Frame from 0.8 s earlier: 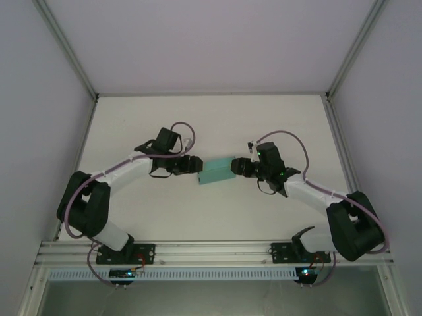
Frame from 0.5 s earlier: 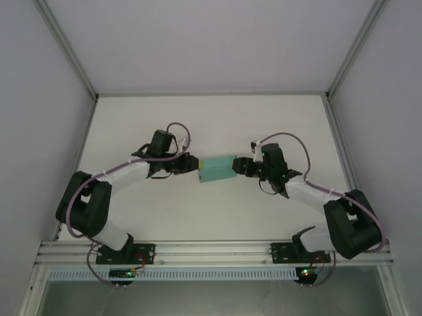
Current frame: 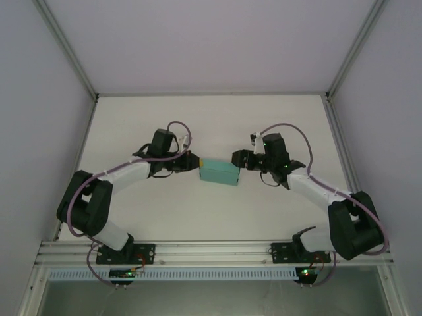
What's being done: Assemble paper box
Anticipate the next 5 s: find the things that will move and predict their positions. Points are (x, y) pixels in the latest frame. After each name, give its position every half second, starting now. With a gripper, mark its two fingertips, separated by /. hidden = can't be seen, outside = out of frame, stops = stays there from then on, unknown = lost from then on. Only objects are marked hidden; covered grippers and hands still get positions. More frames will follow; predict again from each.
teal paper box: (220, 172) (221, 171) (221, 173) (221, 173) (223, 164) (225, 158) (223, 160) (222, 163) (224, 166) stops
robot's left gripper: (201, 162)/(202, 162) (203, 162)/(204, 162) (196, 160)/(206, 159) (154, 145)/(175, 141) (144, 160)/(166, 154) (141, 164)/(163, 158) (141, 164)/(163, 158) (190, 168)/(206, 166) (208, 166)/(222, 162) (207, 163)/(220, 160) (208, 162)/(214, 160)
robot's right gripper: (232, 156)/(241, 157) (238, 165)/(241, 166) (238, 164)/(254, 165) (220, 168)/(233, 148) (223, 171)/(228, 157) (227, 158)/(231, 144) (227, 191)/(230, 168) (229, 149)/(244, 137) (223, 151)/(232, 147) (227, 162)/(233, 162) (226, 162)/(230, 162)

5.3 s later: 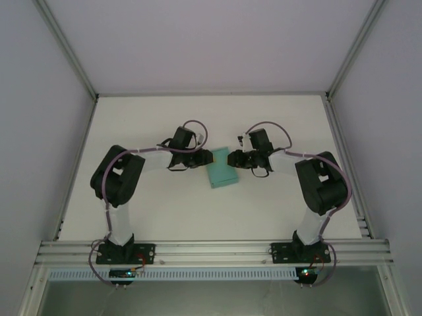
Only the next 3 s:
robot's left gripper: (209, 160)/(215, 158) (204, 162)/(217, 158) (206, 182)/(217, 180) (214, 181)/(217, 180) (210, 179)/(218, 176) (177, 147)/(198, 146) (115, 160)/(137, 154)
robot's right gripper: (227, 161)/(231, 161) (227, 161)/(230, 161) (227, 162)/(230, 162) (228, 161)/(232, 162) (229, 162)/(236, 162) (229, 135)/(250, 133) (279, 161)/(302, 164)

